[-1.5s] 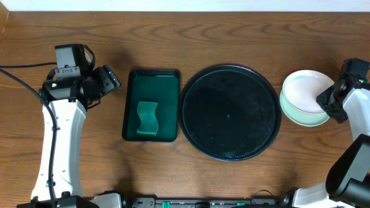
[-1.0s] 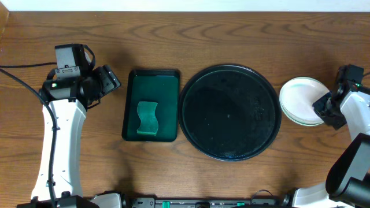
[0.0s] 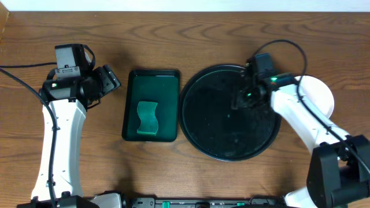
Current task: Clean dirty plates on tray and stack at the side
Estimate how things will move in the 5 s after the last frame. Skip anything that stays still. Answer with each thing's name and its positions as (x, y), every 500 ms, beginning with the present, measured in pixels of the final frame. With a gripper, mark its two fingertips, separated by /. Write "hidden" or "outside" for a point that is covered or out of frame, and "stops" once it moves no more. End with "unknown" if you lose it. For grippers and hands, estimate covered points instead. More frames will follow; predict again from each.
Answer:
robot's right gripper: (230, 103)/(246, 105) (214, 111)/(231, 107) (196, 116)/(212, 109) (191, 133)/(206, 121) (194, 140)/(207, 127) (191, 139)/(204, 126) (189, 134)/(202, 122) (223, 94)/(247, 87) (251, 86)/(281, 84) stops

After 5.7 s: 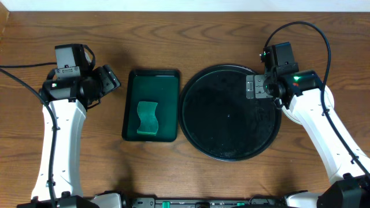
robot's right gripper: (251, 86)/(281, 84) (251, 86)/(281, 84) (251, 86)/(281, 84) (256, 79)/(290, 78) (277, 74)/(316, 75) (306, 88)/(348, 92) (306, 109)/(348, 110) (290, 109)/(326, 111) (275, 119)/(308, 117) (283, 116)/(316, 120) (282, 116)/(315, 120)

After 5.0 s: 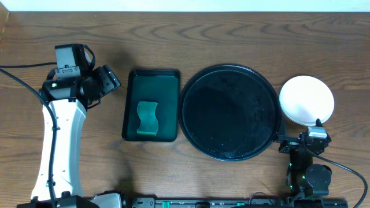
robot's left gripper: (94, 91)/(114, 78) (94, 91)/(114, 78) (94, 91)/(114, 78) (94, 91)/(114, 78) (94, 91)/(114, 78) (94, 91)/(114, 78) (94, 91)/(114, 78) (93, 90)/(113, 77) (71, 78)/(95, 64) (54, 91)/(81, 77) (34, 137)/(66, 128)

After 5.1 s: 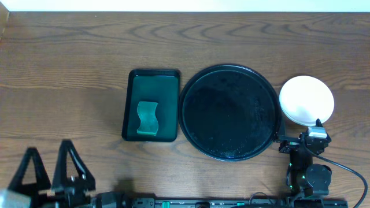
robot's left gripper: (33, 146)/(66, 139) (44, 163)/(76, 158) (53, 159)/(82, 155) (23, 148)/(59, 150) (45, 126)/(76, 130) (69, 115)/(95, 116) (88, 112)/(110, 109) (99, 122)/(119, 116) (98, 121)/(120, 116) (100, 119)/(124, 118) (100, 119)/(124, 118)

